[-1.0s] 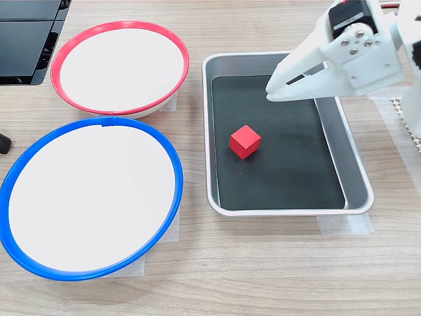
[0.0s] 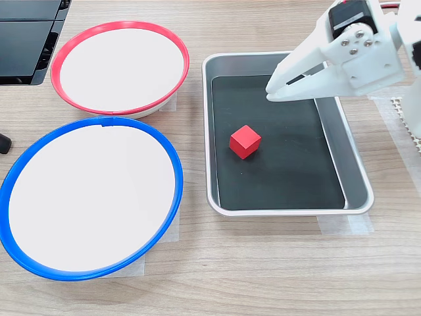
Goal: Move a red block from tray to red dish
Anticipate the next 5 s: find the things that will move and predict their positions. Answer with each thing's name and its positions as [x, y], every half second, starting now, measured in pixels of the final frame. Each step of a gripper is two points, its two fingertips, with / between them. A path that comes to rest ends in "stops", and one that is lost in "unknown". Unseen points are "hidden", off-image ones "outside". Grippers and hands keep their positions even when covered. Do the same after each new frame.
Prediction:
red block: [245, 142] [245, 142] [245, 142] [245, 142] [245, 142] [268, 132] [215, 65] [127, 11] [136, 63] [124, 83] [120, 83]
white robot gripper: [267, 91]/[268, 98] [262, 95]/[266, 102] [257, 100]/[265, 106] [225, 118]/[259, 112] [232, 149]/[260, 132] [255, 141]/[280, 124] [200, 70]/[223, 61] [116, 1]/[145, 16] [123, 62]/[151, 67] [109, 80]/[137, 90] [161, 88]/[181, 97]

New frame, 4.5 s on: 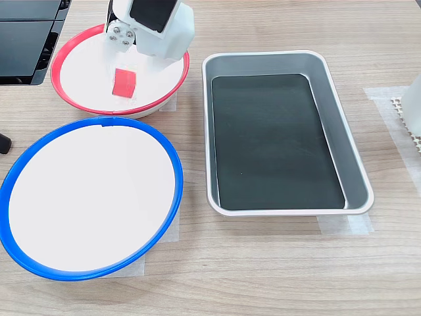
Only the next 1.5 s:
red block: [124, 83] [120, 83] [116, 83] [112, 84]
white robot gripper: [109, 80]/[137, 90] [161, 88]/[181, 97] [214, 95]/[225, 103] [267, 102]/[268, 109]

